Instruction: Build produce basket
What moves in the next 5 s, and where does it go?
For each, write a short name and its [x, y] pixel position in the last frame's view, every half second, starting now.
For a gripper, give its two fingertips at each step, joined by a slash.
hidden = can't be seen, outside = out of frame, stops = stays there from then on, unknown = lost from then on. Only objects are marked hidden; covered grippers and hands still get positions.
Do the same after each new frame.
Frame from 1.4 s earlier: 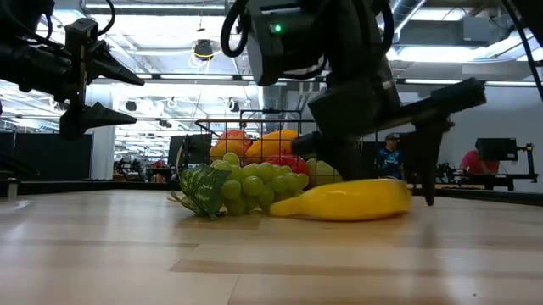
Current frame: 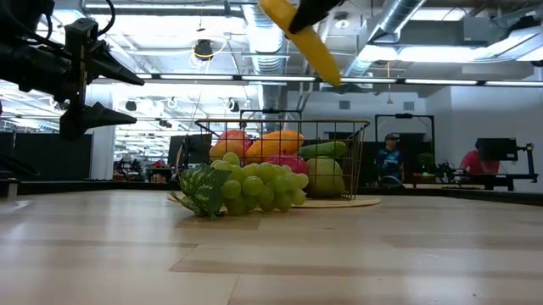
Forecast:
yellow banana: [301, 36] [291, 101] [302, 129] [299, 148] stops
green grape bunch with leaf: [243, 187] [243, 187] [243, 187] [243, 187] [243, 188] [243, 189] [249, 153] [256, 73] [293, 85] [308, 120] [305, 136]
robot's right gripper: [290, 33]/[287, 38] [278, 98]/[277, 100] [296, 135]/[290, 136] [297, 127]/[290, 128] [252, 28]/[246, 46] [254, 125]/[232, 137] [263, 214]/[241, 210] [241, 81]/[237, 88] [287, 91]/[290, 92] [302, 129]/[305, 131] [298, 109]/[303, 115]

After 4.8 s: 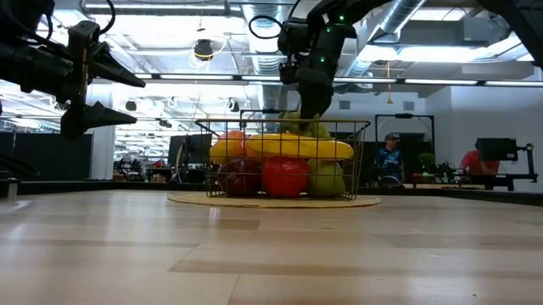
green grape bunch with leaf: [305, 132] [305, 141] [305, 147] stops
robot's left gripper: [137, 121]/[146, 89] [138, 102]/[145, 67] [128, 36]/[129, 1] [122, 49]/[125, 17] [117, 61]/[118, 32] [134, 87]/[133, 55] [145, 98]/[143, 66] stops
robot's right gripper: [300, 128]/[304, 131] [301, 67]/[307, 79] outside outside/[415, 17] [408, 59]/[405, 89] [405, 71]/[405, 99] [407, 89]/[408, 115] [405, 92]/[411, 120] [406, 99]/[413, 125] stops

